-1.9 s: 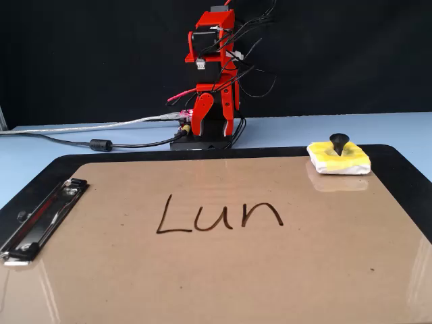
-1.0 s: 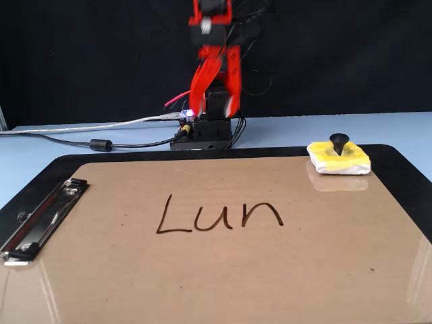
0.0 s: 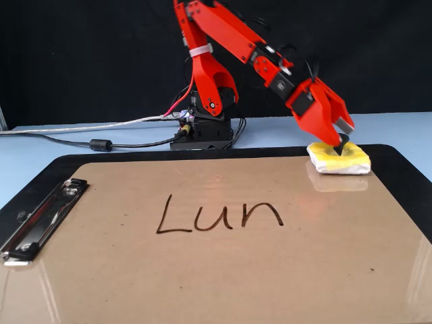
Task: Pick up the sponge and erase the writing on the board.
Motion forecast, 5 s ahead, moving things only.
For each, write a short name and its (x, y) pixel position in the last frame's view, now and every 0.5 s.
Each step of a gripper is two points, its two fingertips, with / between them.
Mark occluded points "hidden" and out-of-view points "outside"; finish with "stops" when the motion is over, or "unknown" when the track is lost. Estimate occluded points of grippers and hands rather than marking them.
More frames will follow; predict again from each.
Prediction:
yellow and white sponge with black knob: (339, 157) (339, 157) (339, 153) (322, 139) (229, 159) (182, 168) (158, 192) (175, 180) (161, 199) (164, 198) (170, 194)
red robot gripper: (338, 144)/(351, 132) (341, 156)/(354, 143) (340, 152)/(351, 141) (323, 136)/(335, 129) (221, 156)/(239, 157) (170, 166)/(190, 170) (139, 192)/(160, 197) (159, 182)/(175, 185) (143, 200)/(160, 203) (146, 199)/(162, 202) (152, 195)/(166, 198)

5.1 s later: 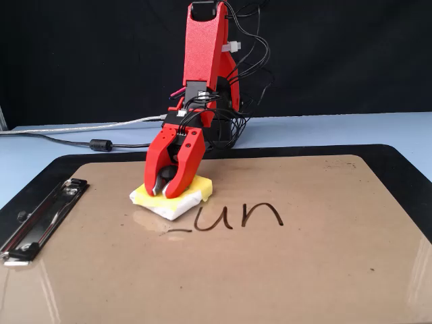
yellow and white sponge with black knob: (171, 193) (192, 213) (188, 191) (175, 215) (185, 223) (216, 204) (221, 182) (200, 199) (196, 215) (243, 203) (236, 180)
red robot gripper: (153, 195)/(167, 197) (177, 215)/(192, 215) (173, 195)/(187, 195) (157, 219)/(172, 220) (169, 231)/(185, 232) (207, 211)/(222, 211) (213, 188)/(227, 187) (188, 203)/(203, 203) (184, 218)/(200, 218) (240, 209)/(257, 208) (233, 186)/(246, 185)

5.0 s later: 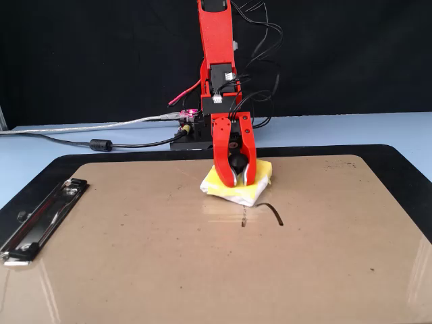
yellow and white sponge with black knob: (236, 180) (232, 185) (235, 195) (252, 189) (270, 211) (283, 204) (264, 201) (276, 160) (323, 155) (344, 161) (344, 161)
red robot gripper: (233, 186)/(246, 185) (226, 190)/(241, 189) (230, 202)/(245, 200) (251, 196)/(265, 194) (272, 219)/(288, 216) (286, 209)/(303, 205) (265, 208)/(281, 205) (280, 165)/(296, 160) (336, 159)/(347, 151) (362, 167)/(372, 158) (315, 117)/(343, 109)

